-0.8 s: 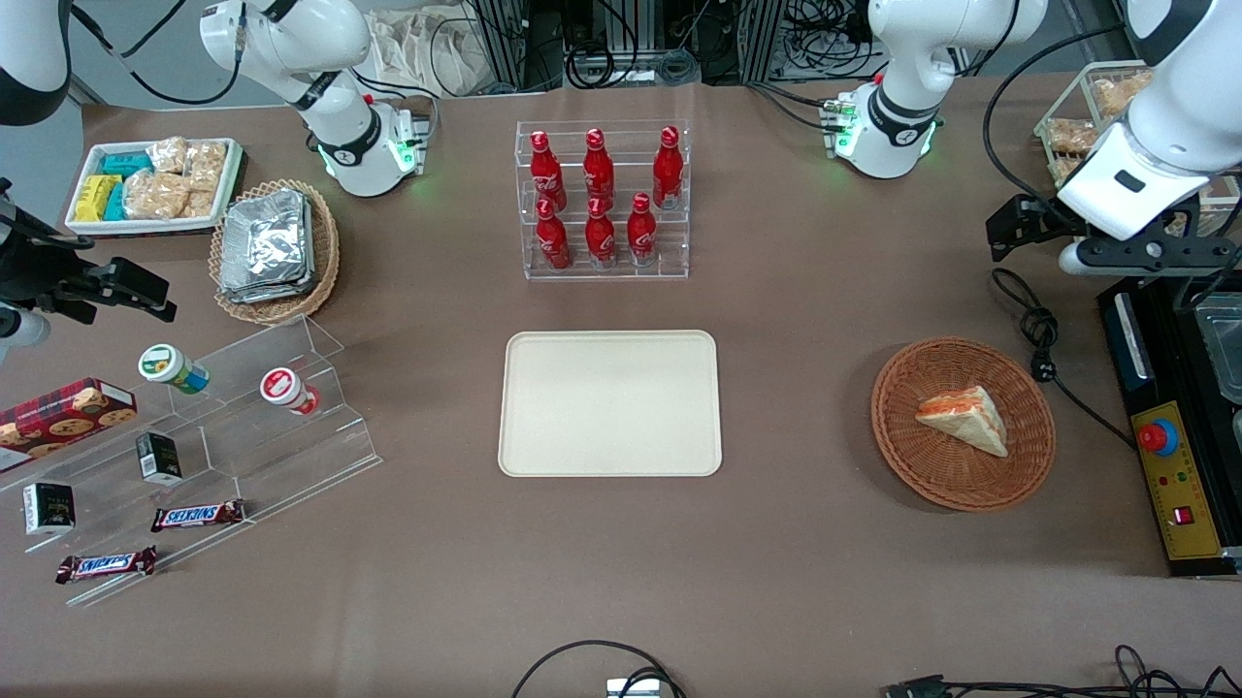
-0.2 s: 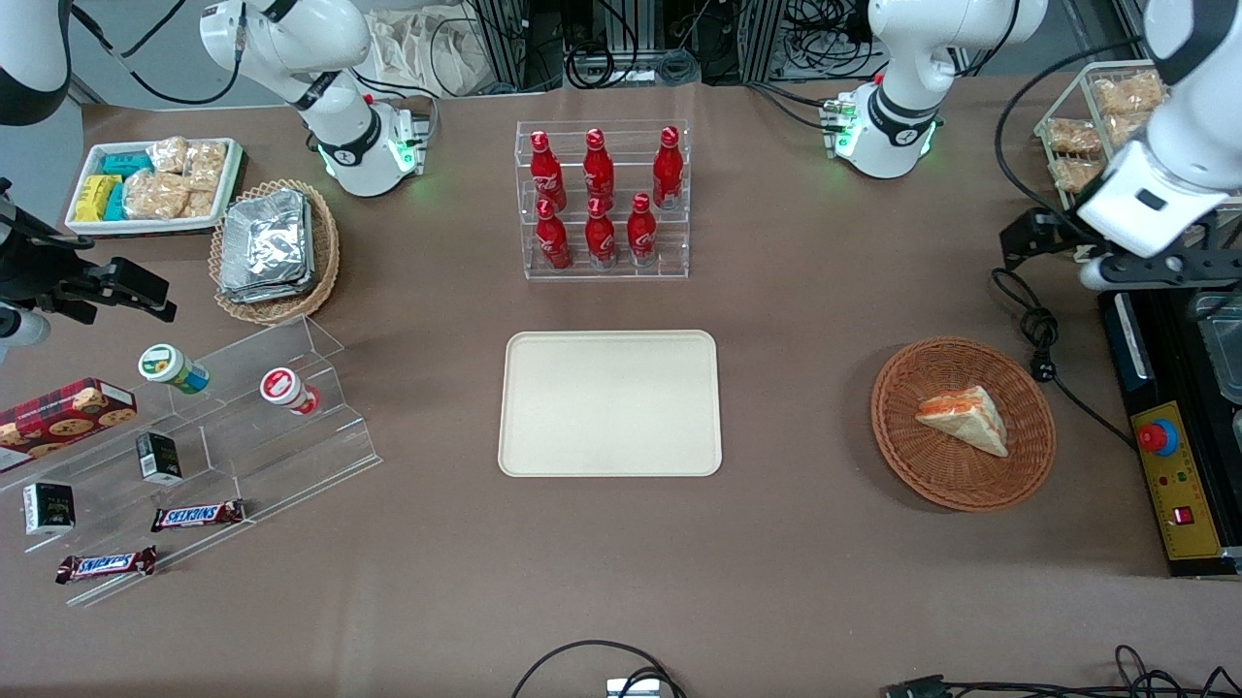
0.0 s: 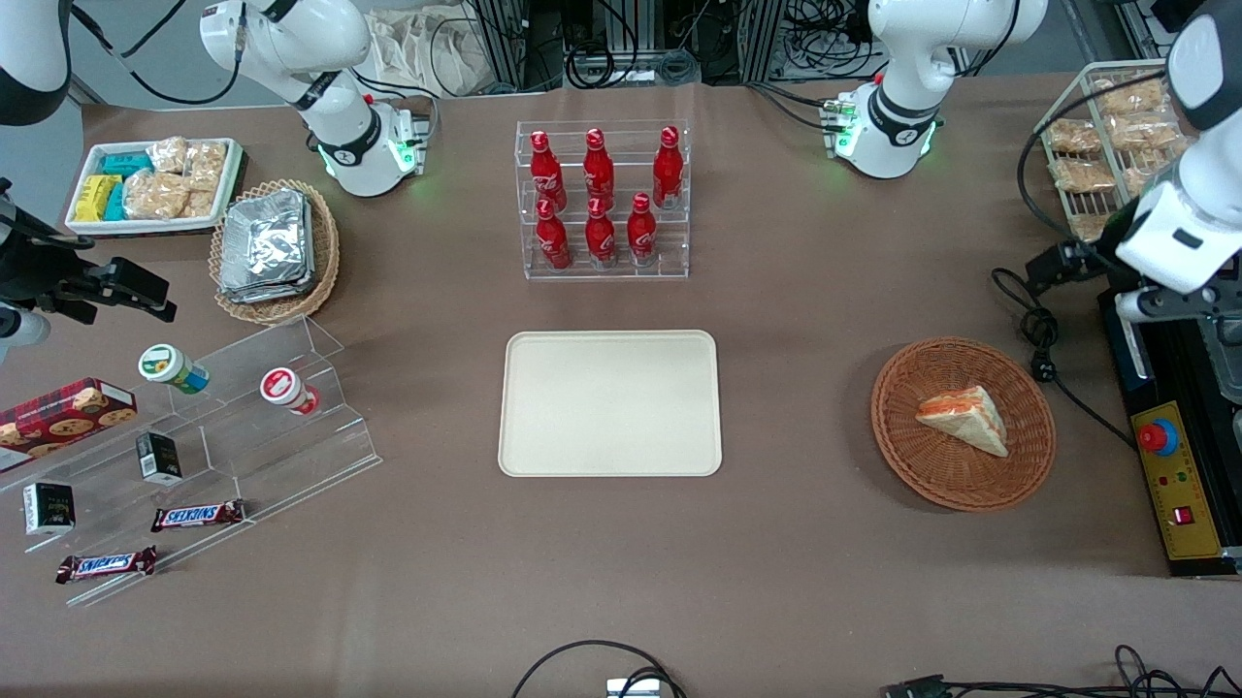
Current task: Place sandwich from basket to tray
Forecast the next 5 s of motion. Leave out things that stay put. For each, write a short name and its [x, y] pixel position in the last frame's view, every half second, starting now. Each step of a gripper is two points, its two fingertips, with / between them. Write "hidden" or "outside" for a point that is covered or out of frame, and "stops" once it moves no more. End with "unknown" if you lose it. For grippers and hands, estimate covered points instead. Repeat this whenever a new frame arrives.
triangular sandwich: [966, 419] [966, 419] [966, 419] [966, 419] [956, 413] [923, 388] [879, 367] [778, 370] [737, 379] [714, 390] [695, 399]
gripper: [1033, 289]/[1107, 282] [993, 376]/[1038, 342] [960, 424]/[988, 381] [954, 425]/[976, 390] [956, 420]/[965, 404] [956, 378]/[967, 366] [866, 340]/[878, 334] [758, 331]/[769, 328] [705, 343]/[715, 342] [687, 375]/[698, 375] [675, 378]/[702, 378]

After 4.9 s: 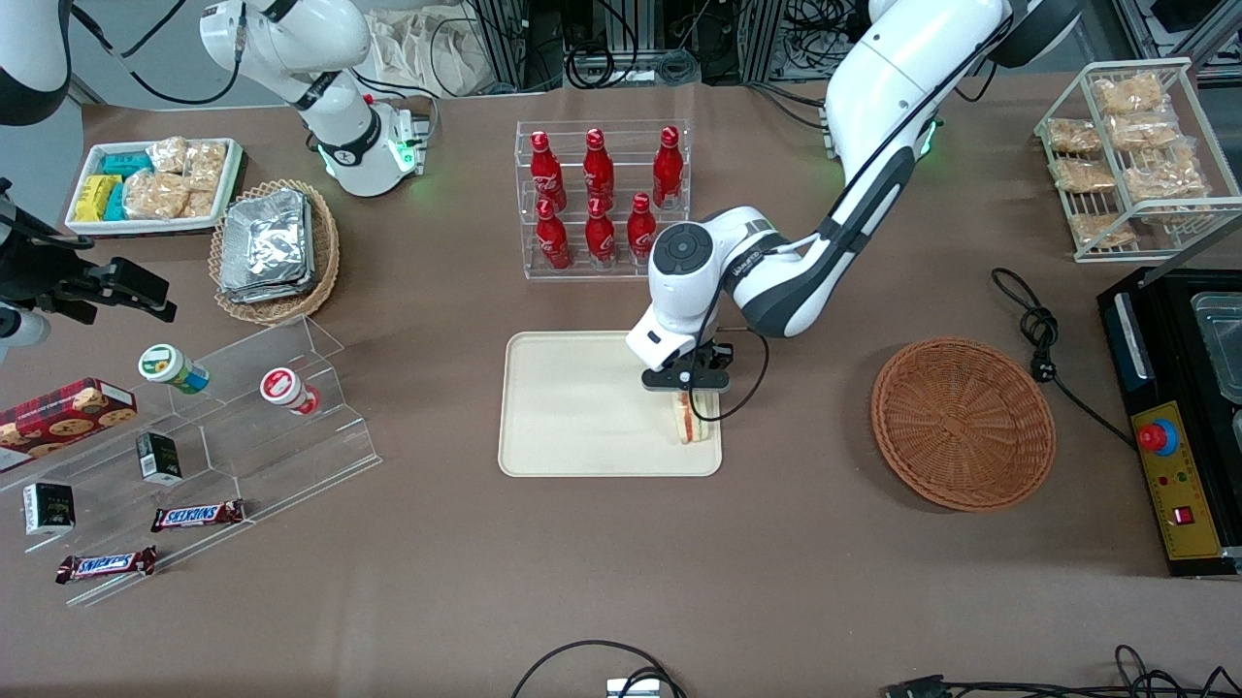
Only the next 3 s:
gripper: [678, 378]/[700, 378] [658, 382]/[711, 378] [707, 378]/[767, 364] [793, 361]/[859, 351] [922, 348]/[995, 347] [1006, 305]/[1085, 310] [1006, 286]/[1086, 290]

